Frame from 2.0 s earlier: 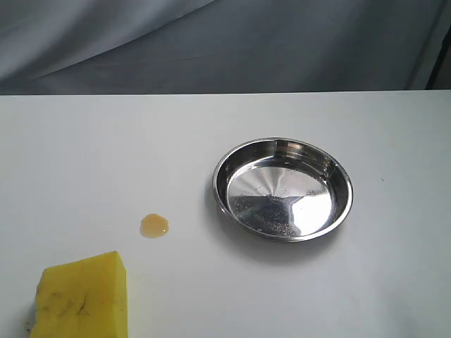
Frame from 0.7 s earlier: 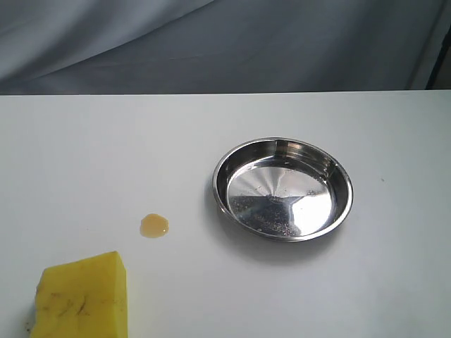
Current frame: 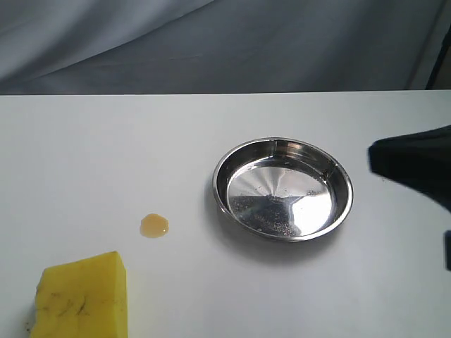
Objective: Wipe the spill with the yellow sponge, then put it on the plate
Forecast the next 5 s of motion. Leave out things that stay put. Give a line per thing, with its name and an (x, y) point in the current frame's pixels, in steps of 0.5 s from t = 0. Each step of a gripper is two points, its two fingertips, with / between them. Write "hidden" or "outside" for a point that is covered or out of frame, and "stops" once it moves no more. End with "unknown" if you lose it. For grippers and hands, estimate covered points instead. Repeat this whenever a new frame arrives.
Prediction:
yellow sponge: (80, 301) (80, 301) (80, 301) (80, 301) (109, 268) (138, 235) (166, 201) (132, 230) (160, 207) (161, 209) (155, 217)
robot's right gripper: (385, 152)/(385, 152) (103, 274)/(107, 263) outside/(44, 307) outside/(75, 300) (82, 318)/(83, 316) (110, 210)/(110, 208) (165, 195)/(166, 194) (115, 230)/(115, 228) (176, 208)/(176, 207) (120, 239)/(120, 238) (166, 211)/(167, 210)

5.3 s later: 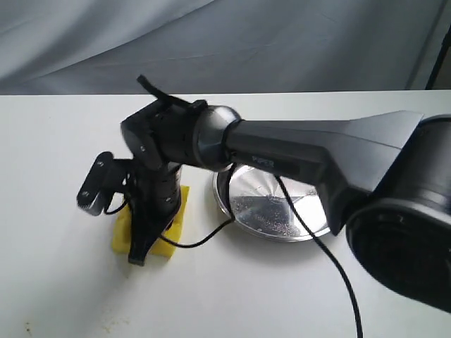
yellow sponge: (151, 222) (165, 214) (166, 218) (134, 249) (149, 236) (125, 269) (157, 236) (138, 257) (136, 256) (197, 190) (247, 144)
robot's right gripper: (152, 237)/(152, 236) (148, 236)/(148, 235) (173, 231)/(174, 230) (136, 265)/(137, 264) (159, 245)/(160, 245) (124, 297)/(124, 296) (181, 235)/(182, 235) (127, 290)/(127, 289) (152, 265)/(152, 264) (166, 176)/(166, 175) (300, 139)/(300, 139)

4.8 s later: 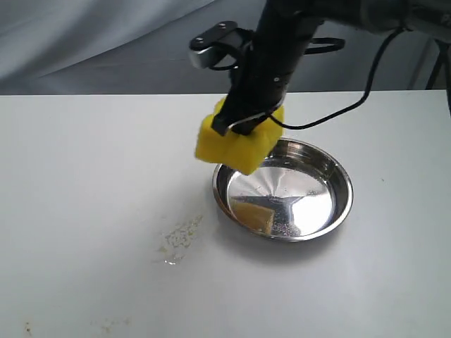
yellow sponge: (240, 136) (257, 155) (274, 174) (285, 186) stops
robot's right gripper: (238, 132)/(238, 131) (296, 158)/(297, 157) (271, 173)/(285, 166) (303, 146)/(314, 141) (421, 143)/(421, 143) outside outside outside outside outside outside

